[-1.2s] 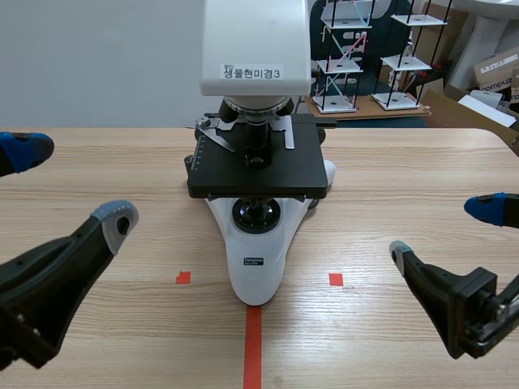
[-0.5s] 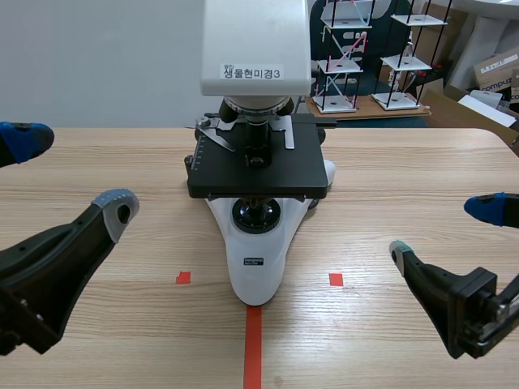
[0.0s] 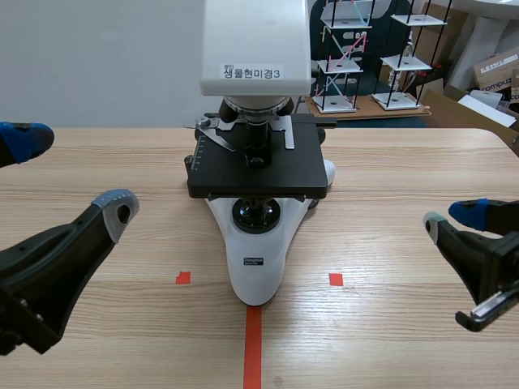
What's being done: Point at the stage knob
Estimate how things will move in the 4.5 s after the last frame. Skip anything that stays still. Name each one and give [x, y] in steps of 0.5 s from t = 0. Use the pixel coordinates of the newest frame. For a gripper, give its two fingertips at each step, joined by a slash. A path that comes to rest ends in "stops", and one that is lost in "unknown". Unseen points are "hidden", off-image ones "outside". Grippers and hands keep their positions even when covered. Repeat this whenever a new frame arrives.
robot's right gripper: [441, 224]/[465, 212] [401, 199]/[402, 199] [356, 185]/[357, 185] [348, 182]/[349, 181] stops

